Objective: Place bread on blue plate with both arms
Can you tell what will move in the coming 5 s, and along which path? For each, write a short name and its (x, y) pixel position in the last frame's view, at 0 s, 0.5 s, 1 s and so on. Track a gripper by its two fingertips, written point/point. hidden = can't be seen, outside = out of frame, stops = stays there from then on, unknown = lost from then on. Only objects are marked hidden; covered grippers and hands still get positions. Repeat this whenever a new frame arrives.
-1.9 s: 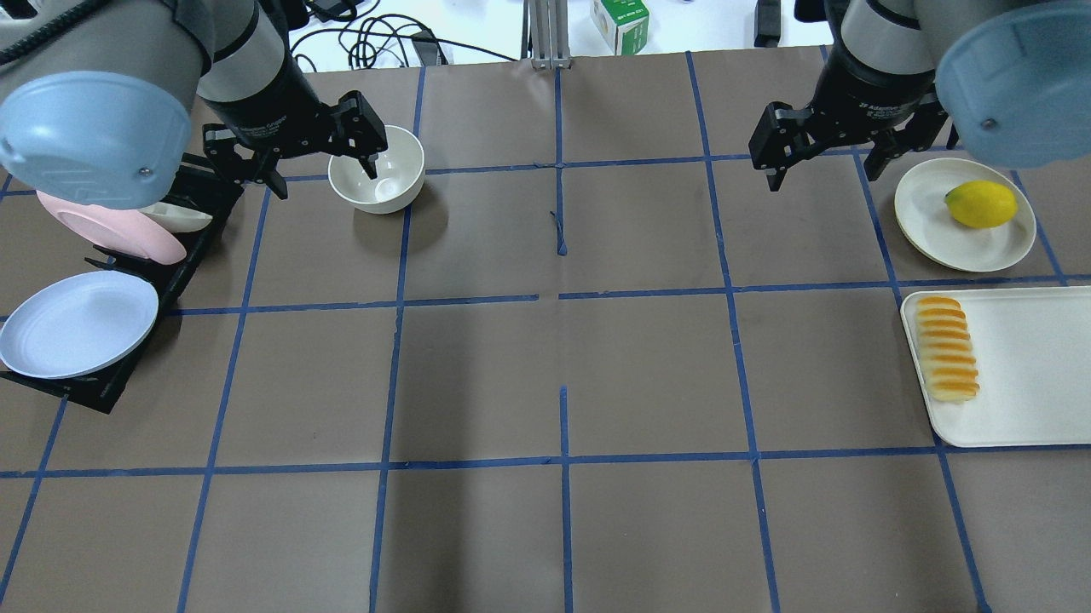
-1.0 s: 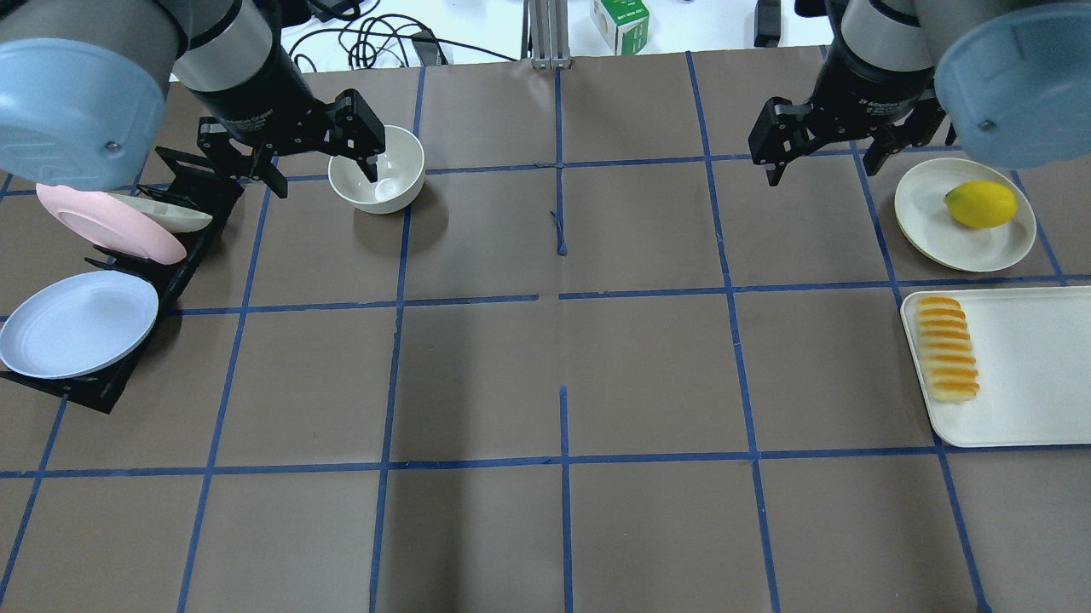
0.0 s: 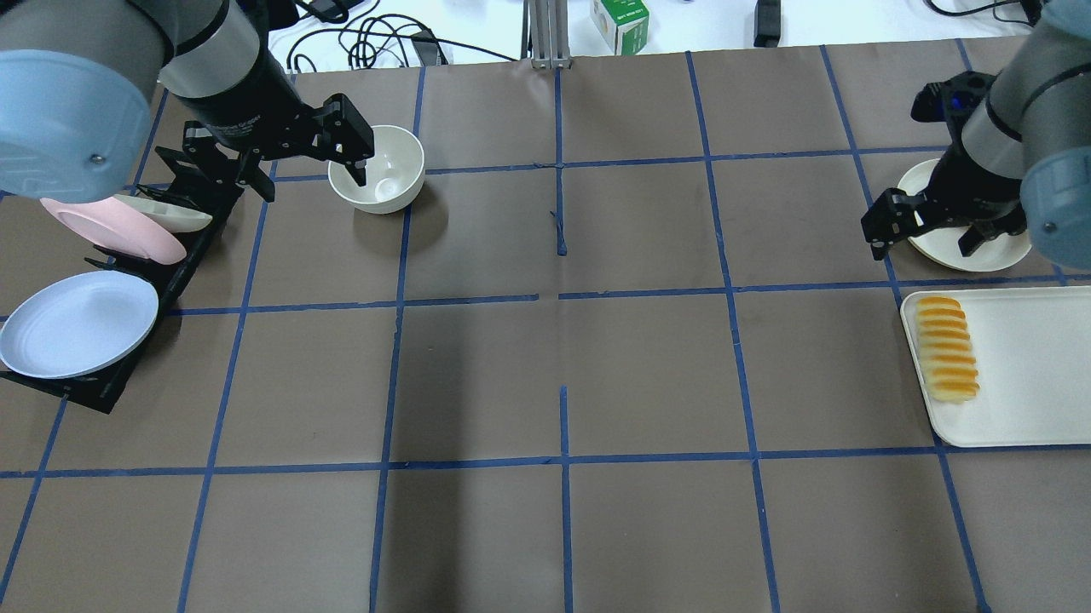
ridged bread loaf: (948, 347) (948, 347) (948, 347) (948, 347) (948, 347) (948, 347) (956, 339) (988, 298) (982, 249) (965, 231) (949, 222)
robot's left gripper: (276, 196)/(359, 180) (227, 199)/(311, 177) (106, 203)/(190, 169) outside/(31, 234) outside outside outside/(8, 334) outside/(16, 341) outside/(1, 358) outside outside
robot's right gripper: (878, 255)/(959, 253) (911, 314)/(983, 317) (912, 329)/(981, 332) (920, 335)/(989, 338) (915, 341)/(981, 344) (919, 340)/(970, 343) (947, 332)/(958, 332) (979, 291)/(986, 291) (976, 241)/(983, 241) (953, 221)/(961, 221) (937, 212)/(944, 212)

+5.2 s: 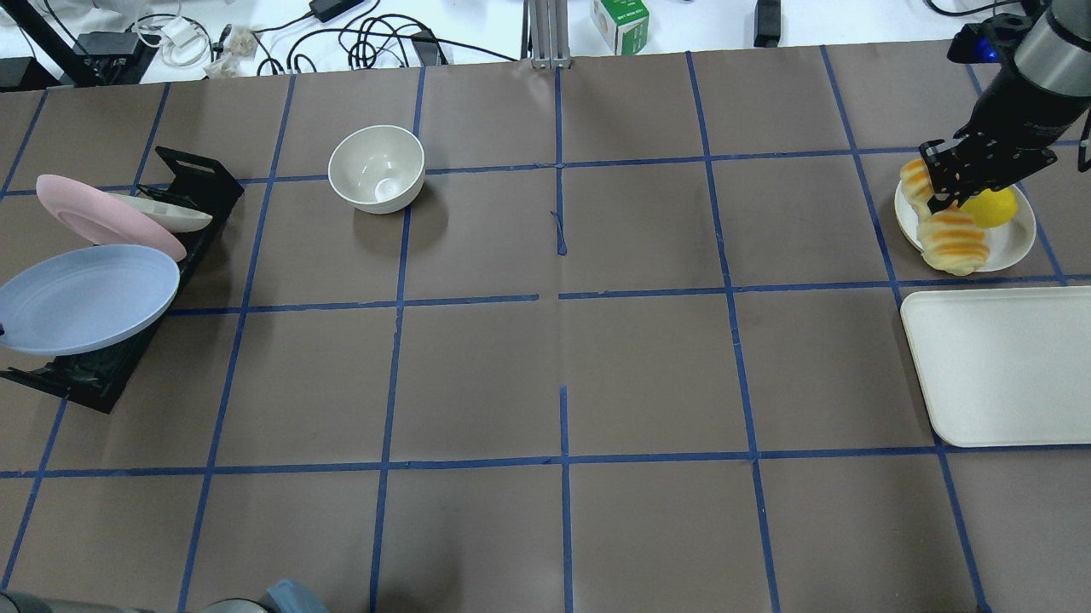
ridged bread loaf: (944, 220) (939, 210) (923, 183) (865, 180) (802, 199) (724, 215) (615, 237) (573, 258) (556, 276) stops
blue plate: (85, 300) (211, 237) (391, 199) (535, 222) (569, 264) (571, 274) stops
robot's left gripper: outside (114, 261)/(114, 261) (325, 203)/(325, 203) (478, 246)/(478, 246) (496, 288)/(507, 284) (432, 266)/(487, 256) (349, 224)/(424, 213) (299, 199)/(379, 184) (273, 190)/(354, 172) stops
robot's right gripper: (934, 211)/(941, 211) (927, 206)/(934, 206) (925, 171)/(933, 170) (853, 174)/(860, 173) (793, 192)/(799, 192) (723, 201)/(729, 201) (601, 221)/(608, 221) (559, 258)/(565, 259) (533, 260)/(578, 264) (599, 188)/(663, 190) (723, 144)/(805, 143)

